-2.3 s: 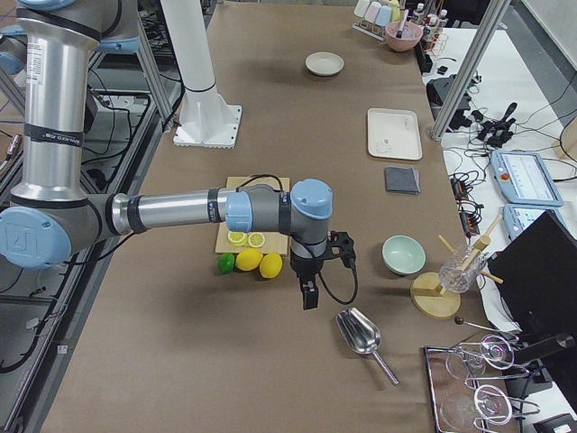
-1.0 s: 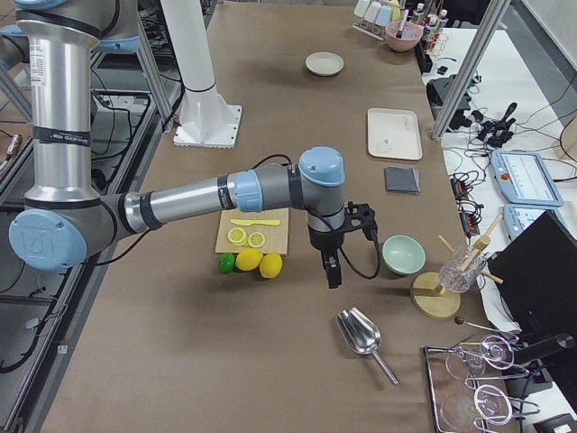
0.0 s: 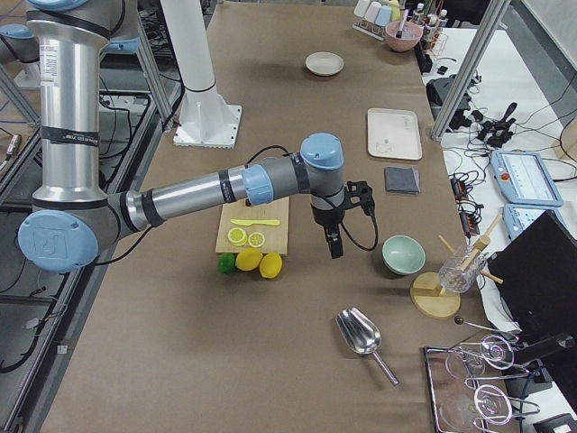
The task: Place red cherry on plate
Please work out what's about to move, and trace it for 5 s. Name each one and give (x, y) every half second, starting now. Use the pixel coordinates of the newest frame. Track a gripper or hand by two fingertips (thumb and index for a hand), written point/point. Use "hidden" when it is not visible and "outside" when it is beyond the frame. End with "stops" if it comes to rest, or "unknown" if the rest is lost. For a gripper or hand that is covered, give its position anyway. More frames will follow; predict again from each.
round cream plate: (325, 63) (325, 63) (325, 63) (324, 63) (323, 67) (326, 79) (322, 99) (312, 124) stops
robot's left gripper: outside/(324, 1) (327, 21)/(324, 24) (327, 46)/(325, 50) (325, 54)/(324, 56) (325, 55)/(325, 55) (327, 63)/(327, 63) (322, 93)/(322, 93) (310, 112)/(311, 112) (310, 111)/(311, 113) (323, 71)/(325, 77) (337, 16)/(335, 26)
robot's right gripper: (329, 231)/(336, 257) (327, 206)/(332, 230) (326, 202)/(330, 226) (326, 202)/(330, 226) (326, 202)/(330, 226) (326, 202)/(330, 226) (325, 202)/(329, 226) (325, 202)/(329, 226) (325, 200)/(328, 224) (316, 186)/(318, 209) (300, 170)/(299, 191)

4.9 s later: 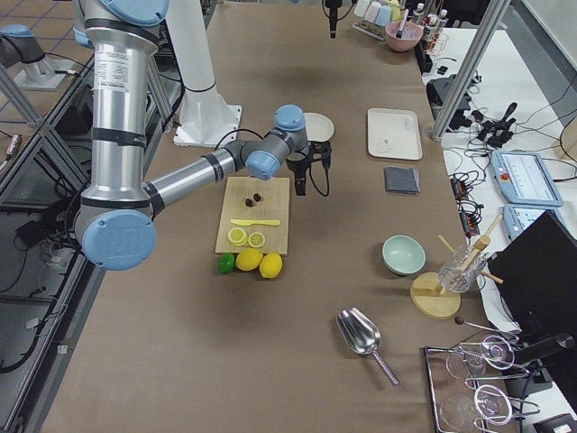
pair of dark red cherries: (252, 199) (252, 199) (252, 199) (252, 199) (252, 199) (252, 199) (252, 199) (253, 199) (255, 196) (258, 192) (274, 176)
robot's left gripper: (333, 28)/(333, 37) outside outside outside outside outside outside stops
robot's right gripper: (303, 173)/(303, 194) (286, 164)/(283, 184) (266, 178)/(265, 197) (256, 183)/(258, 201) (258, 189)/(263, 205) (259, 192)/(264, 205) (259, 193)/(264, 205) (259, 193)/(262, 204) (259, 197)/(261, 201) (264, 190)/(266, 194) (282, 173)/(282, 177)

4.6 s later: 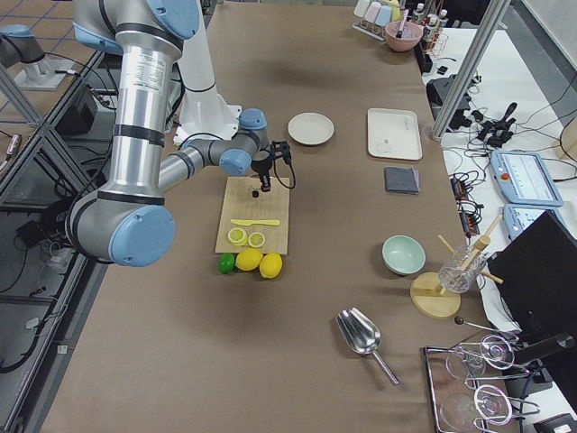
pair of dark red cherries: (259, 191) (277, 172) (288, 153) (299, 135) (306, 121) (304, 121) (303, 125) stops
robot's right gripper: (267, 187)/(268, 191) (286, 167)/(287, 171) (305, 144)/(305, 148) (315, 125)/(314, 129) (314, 120)/(313, 123) (312, 118)/(310, 125) (322, 113)/(321, 127) (331, 133)/(334, 149) (331, 184)/(340, 203) (319, 240)/(330, 267) (299, 278)/(308, 308)

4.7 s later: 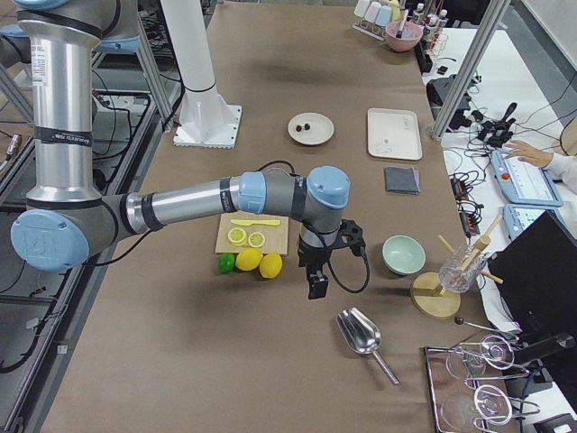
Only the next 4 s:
human hand: (518, 160)/(504, 157) (525, 158)/(513, 158) (531, 157)/(522, 159) outside outside outside (542, 162)/(530, 161) (542, 161)/(532, 159) (543, 160)/(534, 157)
robot's right gripper: (304, 266)/(314, 296) (300, 282)/(309, 312) (299, 285)/(309, 315) (299, 284)/(309, 314) (299, 285)/(308, 316) (297, 282)/(304, 313) stops

